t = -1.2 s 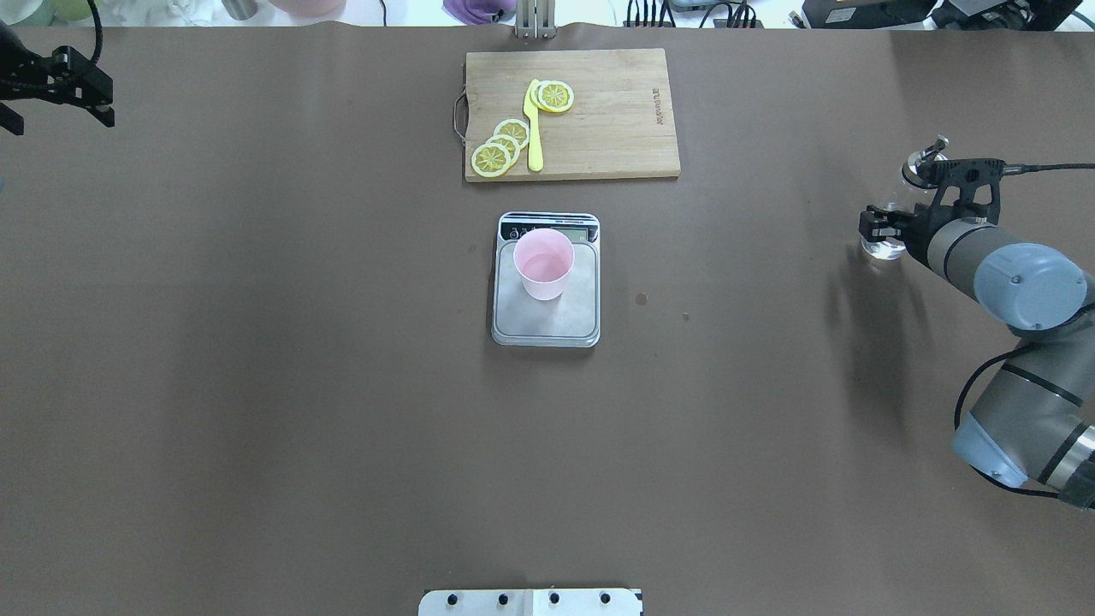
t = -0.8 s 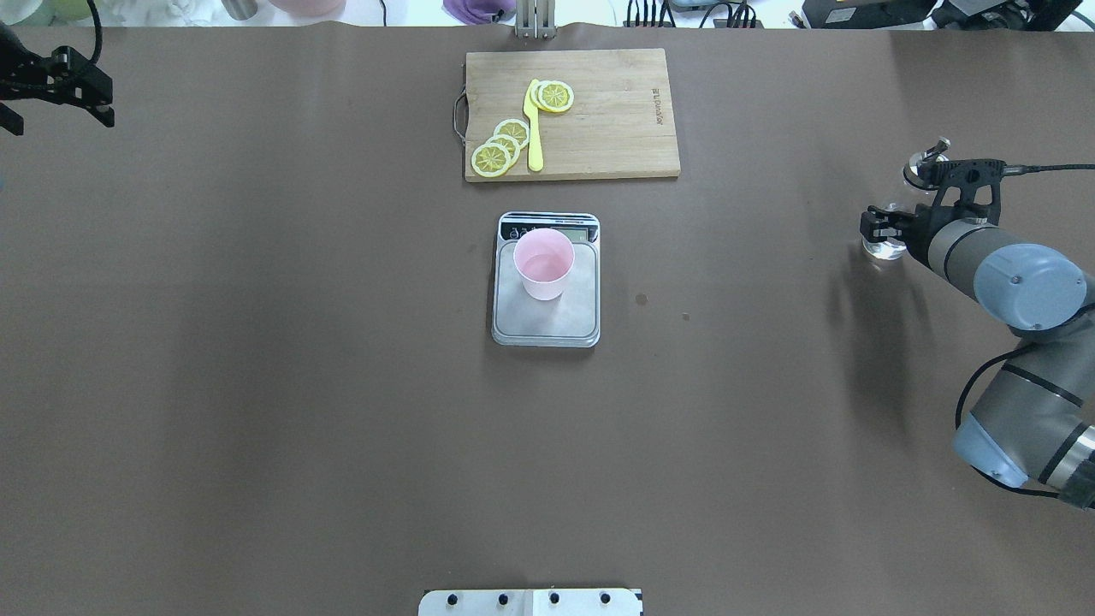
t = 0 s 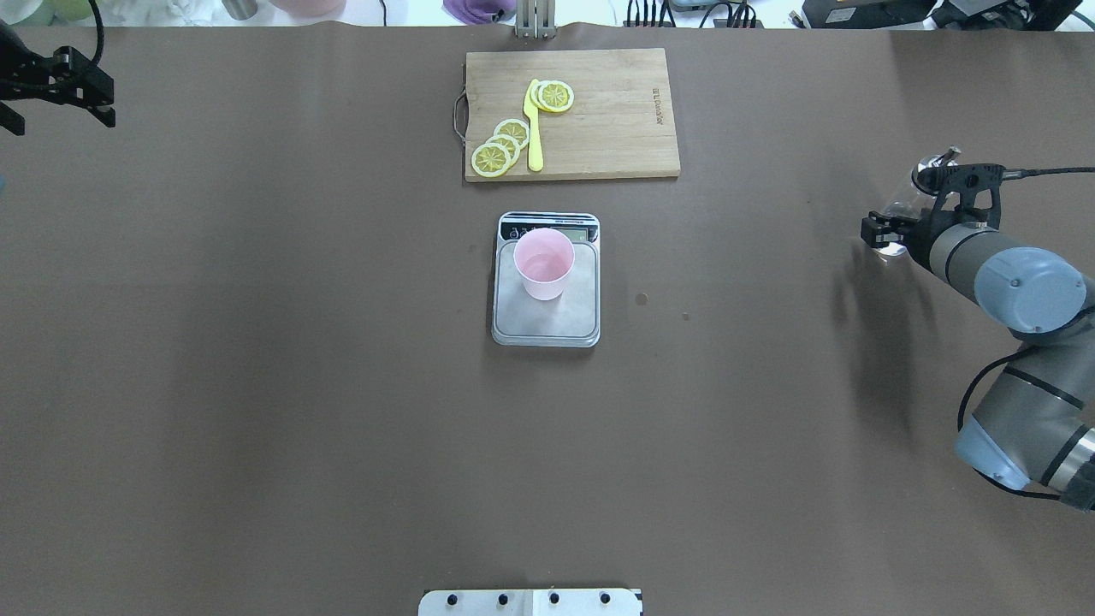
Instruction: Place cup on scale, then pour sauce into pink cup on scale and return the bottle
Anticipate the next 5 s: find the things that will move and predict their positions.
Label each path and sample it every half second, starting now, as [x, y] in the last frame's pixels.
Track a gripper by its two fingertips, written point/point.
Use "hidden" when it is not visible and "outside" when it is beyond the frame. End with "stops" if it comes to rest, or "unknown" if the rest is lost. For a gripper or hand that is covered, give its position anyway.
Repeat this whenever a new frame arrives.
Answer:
robot's left gripper: [25, 126]/[109, 120] [25, 127]/[108, 120] [25, 127]/[108, 120] [24, 126]/[108, 119] [18, 128]/[103, 122] [9, 128]/[94, 122] [5, 116]/[92, 110] outside outside outside outside
robot's right gripper: [871, 218]/[918, 214] [866, 220]/[929, 215] [886, 235]/[950, 230] [901, 252]/[966, 247] [943, 277]/[1009, 274] [1030, 240]/outside outside outside outside outside outside

